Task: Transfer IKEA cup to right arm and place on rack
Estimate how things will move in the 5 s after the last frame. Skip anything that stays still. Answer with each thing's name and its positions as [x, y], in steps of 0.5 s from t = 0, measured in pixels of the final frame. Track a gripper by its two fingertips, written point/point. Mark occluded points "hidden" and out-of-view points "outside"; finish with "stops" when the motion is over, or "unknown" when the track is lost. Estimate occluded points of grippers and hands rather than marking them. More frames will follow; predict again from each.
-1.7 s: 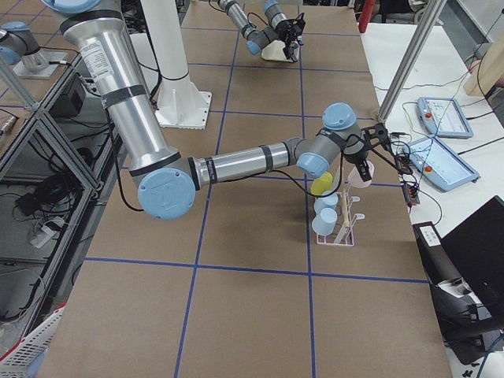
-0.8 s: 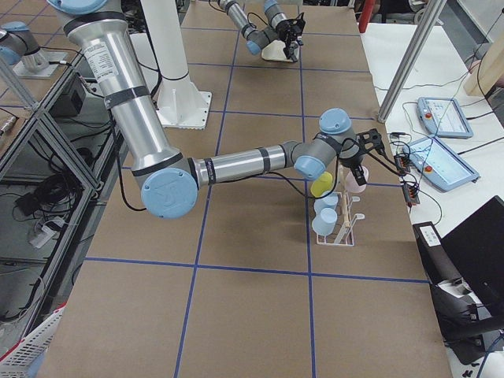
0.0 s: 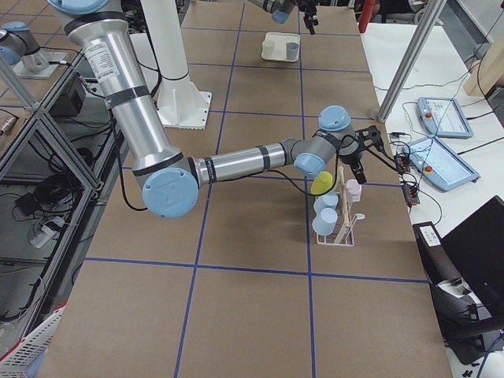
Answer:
grey cup: [292, 51] [292, 51] [292, 51] [292, 51] [292, 51] [293, 50] [295, 43] [298, 40] [301, 47] [305, 53] [304, 52]
robot's left gripper: [314, 34]/[316, 26] [306, 29]/[306, 27] [303, 31]/[304, 33] [304, 31]/[304, 37] [299, 34]/[297, 41] [295, 41]/[293, 47] [293, 46]/[293, 46] [299, 31]/[299, 31] [305, 35]/[306, 35] [304, 52]/[304, 52] [302, 55]/[303, 55]
robot's right gripper: [355, 162]/[363, 181] [347, 159]/[355, 179] [343, 156]/[350, 176] [340, 156]/[347, 177] [339, 156]/[346, 177] [339, 157]/[346, 177] [339, 156]/[346, 177] [339, 151]/[345, 172] [331, 121]/[331, 143] [312, 85]/[309, 108] [298, 55]/[293, 79]

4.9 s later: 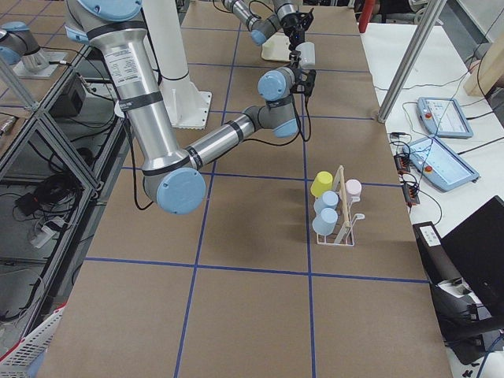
grey cup: [306, 54] [298, 44] [291, 38] [285, 39] [283, 41] [282, 41] [292, 57] [308, 79] [325, 104] [352, 141] [363, 166]
robot's left gripper: [303, 56]/[303, 56] [295, 46]/[295, 46] [286, 44]/[287, 44] [281, 46]/[282, 46] [278, 48]/[279, 48] [279, 52]/[282, 46] [280, 56]/[289, 36] [295, 58]/[301, 42] [303, 58]/[309, 46] stops
robot's right gripper: [299, 59]/[294, 83] [293, 42]/[286, 64] [290, 37]/[284, 58] [289, 36]/[282, 57] [287, 37]/[280, 57] [286, 39]/[280, 55] [289, 39]/[285, 55] [306, 63]/[304, 80] [331, 98]/[330, 116] [354, 131]/[355, 147] [372, 163]/[376, 178]

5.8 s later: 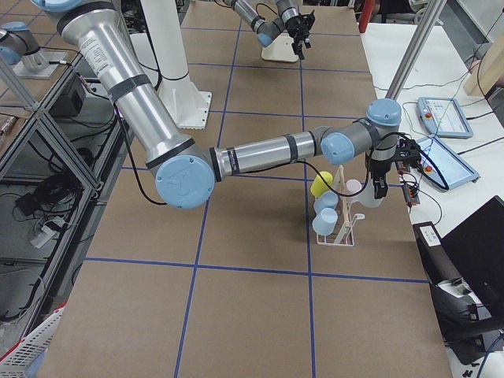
grey cup: [372, 195] [367, 197] [362, 200] [357, 203] stops
robot's left gripper: [304, 59]/[309, 48] [304, 59]/[309, 48] [304, 58]/[309, 47] [304, 58]/[309, 47] [305, 58]/[310, 47] [311, 49]/[315, 41] [308, 39]/[310, 37] [294, 35]/[294, 36] [295, 32]/[293, 35] [290, 25]/[287, 31] [278, 35]/[275, 42]
robot's right gripper: [374, 181]/[378, 197] [367, 184]/[370, 200] [361, 184]/[364, 200] [359, 186]/[362, 201] [358, 185]/[362, 203] [360, 173]/[363, 193] [354, 155]/[355, 175] [347, 141]/[347, 161] [343, 142]/[343, 162] [341, 143]/[341, 163] [338, 143]/[338, 163]

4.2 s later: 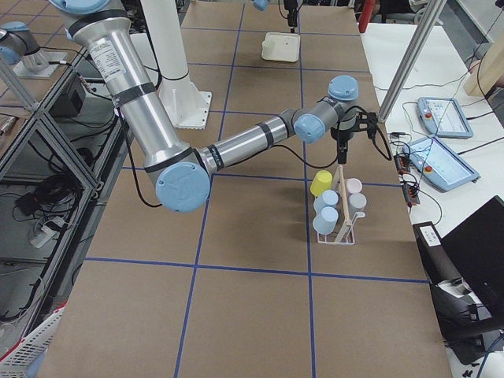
cream cup: [269, 47] [269, 47] [269, 47] [270, 46] [270, 43] [271, 40] [277, 41] [286, 45] stops
robot's left gripper: [296, 28]/[293, 33] [284, 29]/[281, 35] [275, 38]/[272, 45] [272, 38]/[269, 45] [270, 42]/[268, 45] [269, 38]/[269, 38] [278, 32]/[278, 32] [286, 40]/[286, 40] [286, 50]/[286, 50] [281, 57]/[281, 56] [282, 51]/[282, 50]
robot's right gripper: [342, 142]/[342, 162] [340, 143]/[340, 163] [337, 142]/[337, 162] [336, 140]/[335, 160] [335, 138]/[335, 158] [334, 134]/[335, 154] [332, 125]/[330, 145] [319, 105]/[315, 126] [303, 82]/[299, 103] [295, 68]/[290, 90] [289, 54]/[285, 77]

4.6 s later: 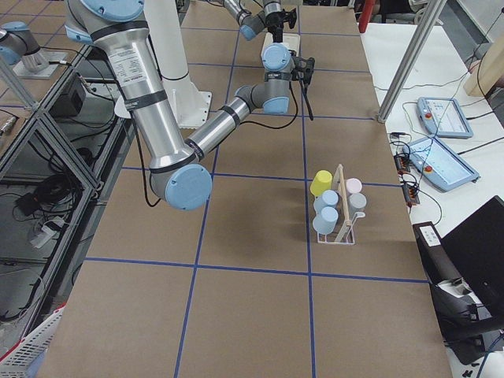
cream cup: [283, 50] [282, 46] [280, 41] [278, 36] [275, 35] [273, 36] [271, 36] [269, 36] [276, 48] [283, 59] [292, 74]
robot's left gripper: [281, 55]/[281, 55] [282, 49]/[282, 49] [277, 45]/[277, 45] [273, 42]/[274, 42] [270, 42]/[270, 42] [266, 44]/[266, 43] [263, 44]/[264, 44] [263, 44]/[264, 43] [260, 50]/[271, 34] [270, 49]/[281, 31] [290, 54]/[296, 36]
robot's right gripper: [293, 65]/[288, 87] [287, 49]/[283, 72] [279, 38]/[275, 61] [276, 33]/[272, 56] [274, 31]/[270, 53] [274, 31]/[270, 53] [273, 31]/[269, 52] [272, 32]/[269, 49] [272, 32]/[269, 49] [279, 40]/[277, 56] [294, 70]/[294, 86]

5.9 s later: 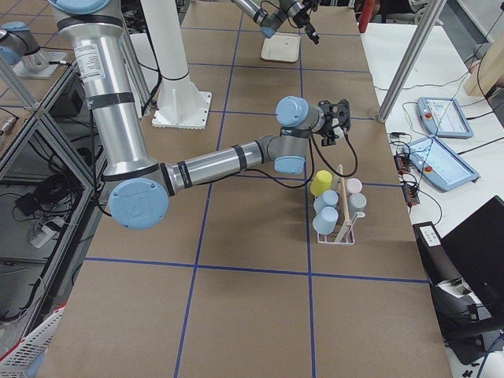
cream cup: [332, 127] [355, 154] [367, 182] [376, 205] [371, 208] [368, 210] [365, 214] [362, 219] [360, 224] stops
robot's left gripper: [319, 43]/[319, 40] [328, 25]/[328, 29] [331, 10]/[329, 18] [323, 10]/[321, 18] [320, 10]/[318, 18] [320, 10]/[318, 18] [320, 10]/[318, 18] [320, 10]/[318, 18] [320, 10]/[318, 18] [319, 11]/[317, 18] [315, 3]/[313, 9]
robot's right gripper: [336, 118]/[337, 136] [355, 143]/[359, 160] [376, 171]/[380, 188] [378, 194]/[381, 212] [373, 196]/[376, 214] [370, 198]/[373, 216] [368, 201]/[371, 218] [367, 203]/[370, 220] [366, 201]/[370, 223] [366, 196]/[371, 219] [363, 193]/[368, 216]

